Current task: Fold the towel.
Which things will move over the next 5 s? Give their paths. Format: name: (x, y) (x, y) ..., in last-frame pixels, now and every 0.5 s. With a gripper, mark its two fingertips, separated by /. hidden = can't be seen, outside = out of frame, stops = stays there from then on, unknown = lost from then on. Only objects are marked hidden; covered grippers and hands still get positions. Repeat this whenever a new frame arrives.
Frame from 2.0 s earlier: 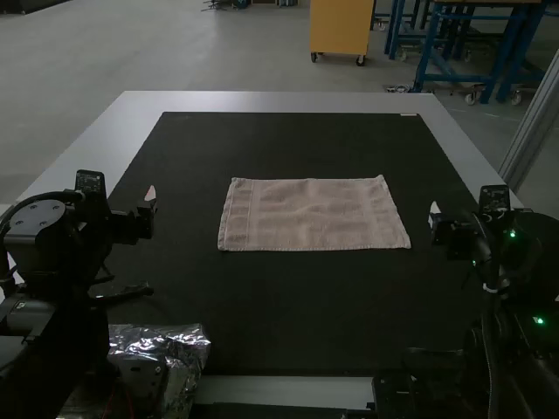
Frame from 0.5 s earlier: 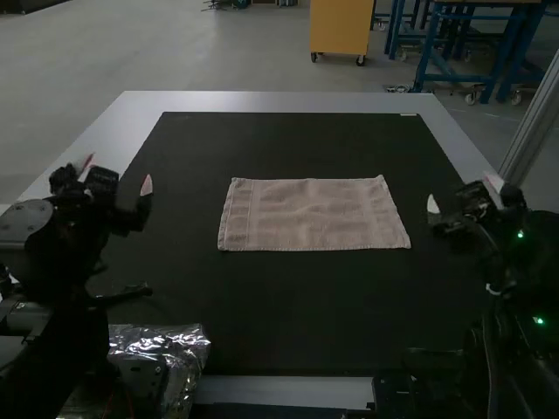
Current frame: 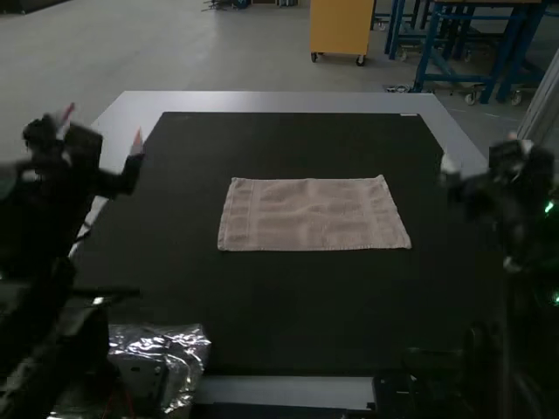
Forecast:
robot's left gripper: (78, 112)/(139, 135) (146, 155)/(187, 158) (176, 183)/(211, 185) (196, 175)/(230, 178) (204, 184)/(236, 186) (209, 182)/(239, 184) (212, 189)/(242, 192) (231, 191)/(231, 191) (234, 180)/(234, 180) (226, 177)/(226, 177) (218, 184)/(218, 184)
robot's right gripper: (449, 160)/(506, 139) (420, 174)/(461, 173) (386, 198)/(420, 199) (377, 189)/(409, 190) (374, 184)/(404, 185) (370, 185)/(399, 185) (368, 184)/(396, 183) (383, 188)/(383, 188) (384, 172)/(384, 172) (400, 179)/(400, 179) (405, 188)/(405, 188)

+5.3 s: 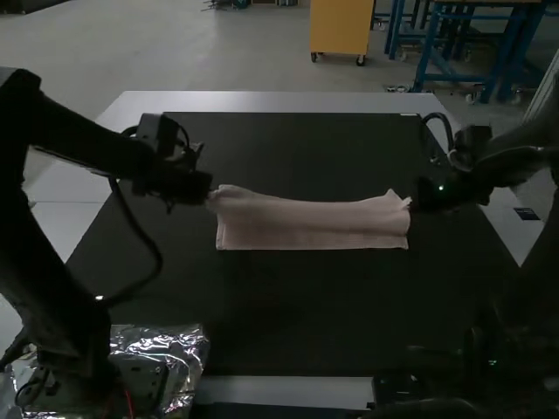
pink towel: (312, 223) (310, 231) (308, 237) (310, 237) (314, 236) (314, 236) (314, 236) (303, 235) (293, 235) (293, 238) (293, 240)
robot's left gripper: (212, 197)/(212, 197) (191, 224)/(219, 226) (190, 203)/(224, 204) (191, 193)/(225, 192) (192, 192)/(225, 191) (188, 183)/(222, 183) stops
robot's right gripper: (406, 205)/(406, 205) (395, 228)/(419, 229) (395, 213)/(426, 213) (388, 232)/(418, 232) (402, 236)/(402, 236) (429, 220)/(429, 220) (339, 208)/(339, 208) (304, 212)/(304, 212) (271, 218)/(279, 218) (272, 186)/(272, 186) (280, 222)/(280, 222)

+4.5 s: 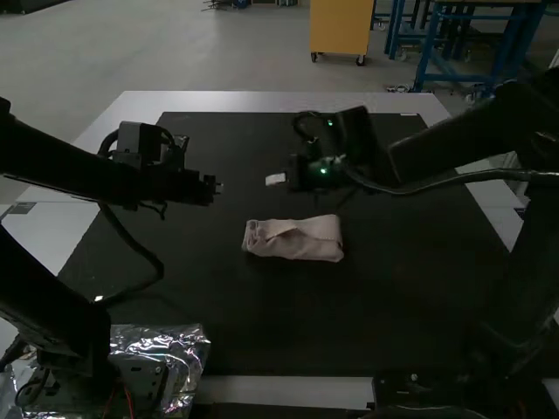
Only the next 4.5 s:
robot's left gripper: (187, 184)/(221, 186) (187, 184)/(221, 186) (186, 186)/(221, 188) (181, 176)/(216, 177) (157, 131)/(198, 135) (77, 74)/(135, 79) (31, 83)/(101, 89) (89, 140)/(145, 147) (104, 188)/(152, 187) (103, 189)/(152, 187)
robot's right gripper: (272, 186)/(272, 186) (280, 222)/(280, 222) (269, 249)/(269, 249) (280, 203)/(281, 203) (344, 95)/(375, 96) (447, 97)/(491, 93) (505, 77)/outside (459, 169)/(516, 169) (436, 207)/(486, 202) (422, 211)/(470, 202)

